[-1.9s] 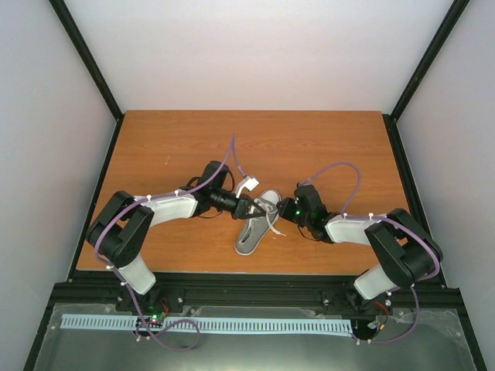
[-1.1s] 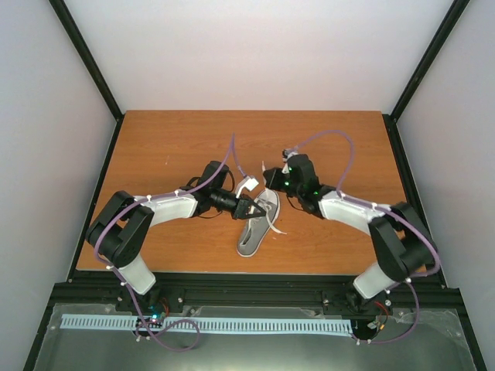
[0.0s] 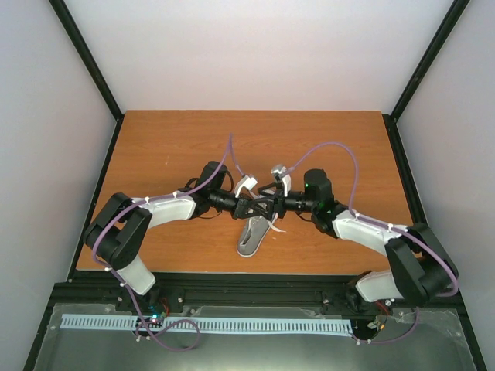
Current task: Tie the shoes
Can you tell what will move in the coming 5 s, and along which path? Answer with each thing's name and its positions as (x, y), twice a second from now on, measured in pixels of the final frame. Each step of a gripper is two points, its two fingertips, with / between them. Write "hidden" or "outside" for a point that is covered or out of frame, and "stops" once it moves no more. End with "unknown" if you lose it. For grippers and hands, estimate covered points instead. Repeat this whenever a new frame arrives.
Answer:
robot's left gripper: (265, 212)/(265, 212) (265, 211)/(265, 212) (265, 210)/(265, 210) (265, 210)/(265, 210) (264, 208)/(265, 208) (250, 197)/(259, 204) (234, 206)/(243, 213) (252, 211)/(258, 216) (254, 213)/(260, 219) stops
robot's right gripper: (248, 204)/(258, 191) (244, 213)/(252, 201) (241, 220)/(250, 208) (248, 219)/(255, 211) (254, 215)/(254, 215) (255, 214)/(255, 214) (256, 212)/(256, 212) stops

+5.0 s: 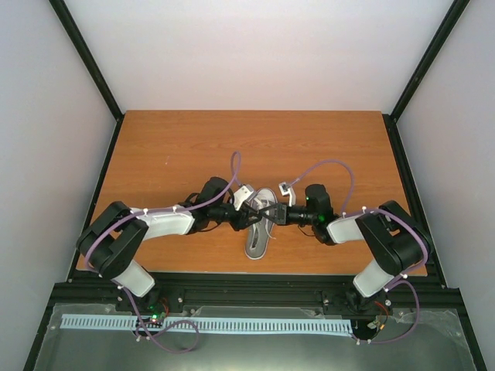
white shoelace: (261, 210) (261, 211) (261, 212) (261, 213) (261, 213) (261, 213) (261, 214) (260, 210) (256, 216) (254, 222) (255, 225)
robot's left gripper: (258, 214)/(262, 219) (259, 216)/(260, 216) (257, 214)/(257, 214) (257, 216)/(257, 216) (259, 214)/(262, 216) (258, 211)/(259, 211) (254, 203)/(254, 203) (229, 192)/(229, 192) (200, 207)/(200, 207) (194, 215)/(195, 215) (192, 227)/(207, 222)
robot's right gripper: (259, 212)/(260, 212) (260, 211)/(260, 211) (260, 213)/(264, 213) (265, 220)/(265, 220) (265, 221)/(265, 221) (265, 222)/(265, 222) (269, 218)/(270, 218) (292, 210)/(293, 210) (309, 223)/(309, 223) (321, 223)/(322, 223) (319, 231)/(320, 231)

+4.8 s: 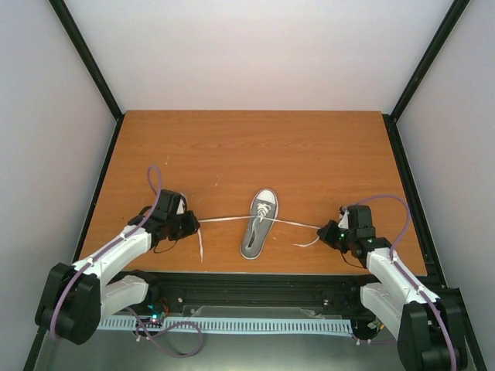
white shoelace: (254, 225) (257, 224) (257, 224) (257, 224) (257, 224) (257, 224) (260, 214) (251, 210) (245, 215) stops
robot's left gripper: (195, 225)/(198, 224) (214, 218)/(229, 219) (235, 216)/(245, 222) (238, 215)/(247, 223) (242, 215)/(249, 221) (249, 214)/(249, 214) (253, 206)/(253, 206) (251, 211)/(251, 211) stops
robot's right gripper: (319, 232)/(320, 232) (318, 229)/(318, 230) (317, 227)/(317, 227) (316, 227)/(316, 227) (316, 226)/(316, 227) (316, 226)/(316, 227) (316, 196)/(316, 196) (239, 161)/(248, 162) (259, 194)/(271, 194) (250, 211)/(257, 209) (249, 213)/(251, 213)

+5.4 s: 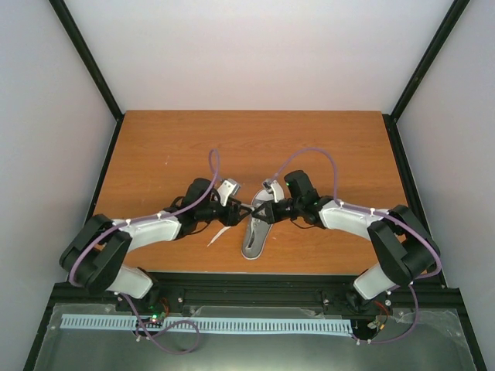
white shoelace: (244, 216) (244, 216) (244, 216) (244, 216) (244, 218) (244, 219) (244, 219) (244, 220) (247, 224) (252, 230) (254, 233)
robot's left gripper: (241, 204)/(251, 211) (219, 193)/(238, 197) (225, 194)/(243, 199) (228, 194)/(247, 199) (222, 208)/(241, 212) (226, 211)/(240, 216) (232, 214)/(238, 217) (228, 214)/(228, 214) (243, 238)/(243, 238) (266, 236)/(273, 237) (243, 211)/(255, 212)

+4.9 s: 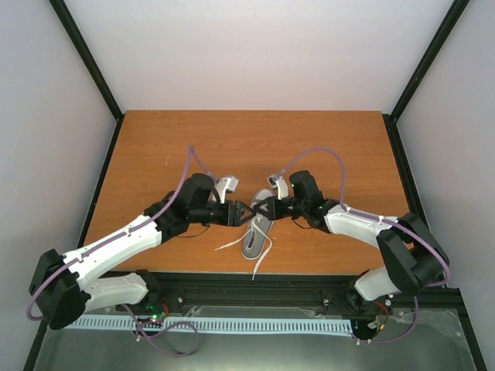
robot's left gripper: (244, 213)/(256, 214) (242, 208)/(252, 211) (250, 208)/(259, 208) (256, 213)/(262, 213) (256, 214)/(256, 214) (255, 211)/(255, 211) (252, 214)/(253, 214) (244, 227)/(244, 227) (227, 234)/(235, 235) (239, 210)/(247, 211) (247, 217)/(252, 217)
robot's right gripper: (254, 208)/(254, 208) (257, 217)/(258, 217) (257, 220)/(258, 220) (257, 220)/(257, 220) (257, 221)/(265, 215) (261, 236)/(269, 231) (265, 232)/(265, 232) (268, 222)/(269, 222) (264, 227)/(264, 227) stops

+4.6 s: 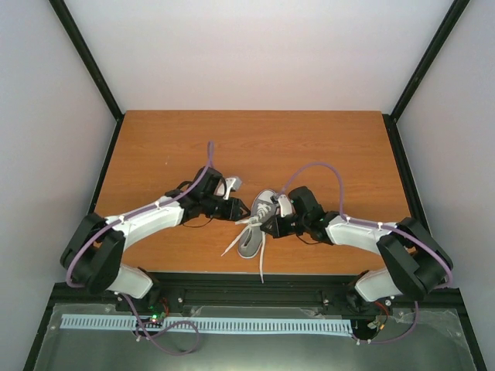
robot's right gripper: (261, 228)/(261, 228) (261, 228)/(261, 228) (259, 222)/(259, 222) (253, 219)/(253, 219) (253, 218)/(253, 218) (251, 217)/(251, 217) (251, 219)/(251, 219) stops

